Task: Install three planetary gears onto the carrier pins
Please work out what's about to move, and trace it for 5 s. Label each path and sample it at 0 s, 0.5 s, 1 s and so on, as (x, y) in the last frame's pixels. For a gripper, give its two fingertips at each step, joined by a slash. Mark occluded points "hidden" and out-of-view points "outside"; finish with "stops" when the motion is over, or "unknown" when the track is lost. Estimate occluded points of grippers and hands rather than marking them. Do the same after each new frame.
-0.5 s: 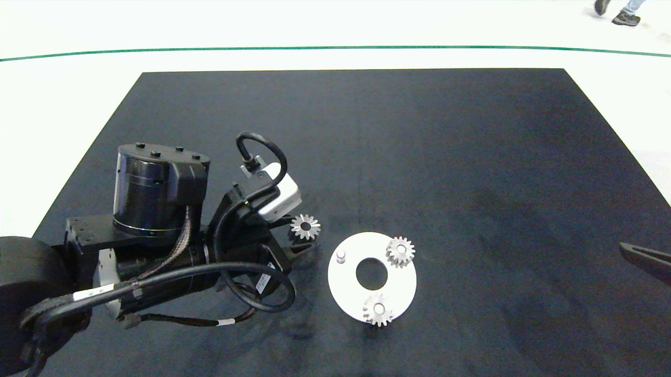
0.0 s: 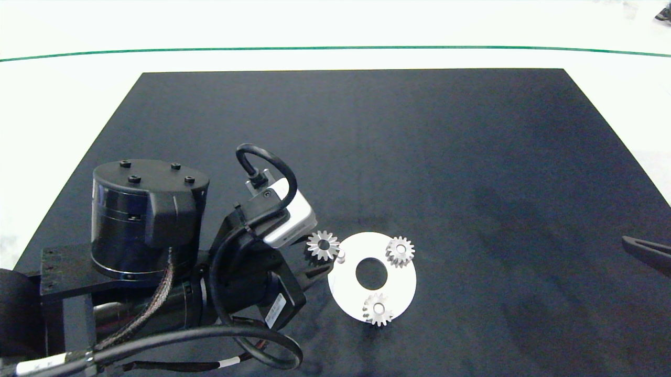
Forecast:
small silver gear: (323, 245) (341, 246) (355, 246) (346, 247) (339, 247) stops
robot's left gripper: (316, 249)/(323, 259) (342, 250)/(350, 259) (348, 249)/(355, 258) (337, 246)/(344, 255) (331, 250)/(337, 258) stops

